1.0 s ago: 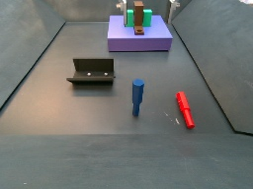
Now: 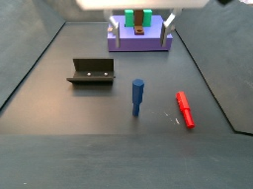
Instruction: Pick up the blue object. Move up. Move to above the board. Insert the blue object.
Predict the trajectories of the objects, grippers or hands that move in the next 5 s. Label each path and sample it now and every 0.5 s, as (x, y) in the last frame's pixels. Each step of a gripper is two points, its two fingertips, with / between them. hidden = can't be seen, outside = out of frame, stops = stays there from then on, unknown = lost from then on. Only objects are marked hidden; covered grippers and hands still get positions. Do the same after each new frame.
blue hexagonal peg: (137, 97) (137, 97) (137, 97) (137, 97) (137, 96) (135, 93) (133, 89) (130, 86) (136, 40) (137, 11) hidden
gripper: (117, 46)/(159, 45) (106, 70)/(148, 70) (114, 80)/(156, 79) (117, 90)/(156, 88) (126, 90)/(144, 90) (125, 88)/(142, 88) (124, 87)/(142, 86) (120, 81)/(138, 80) (122, 35)/(145, 34) outside outside

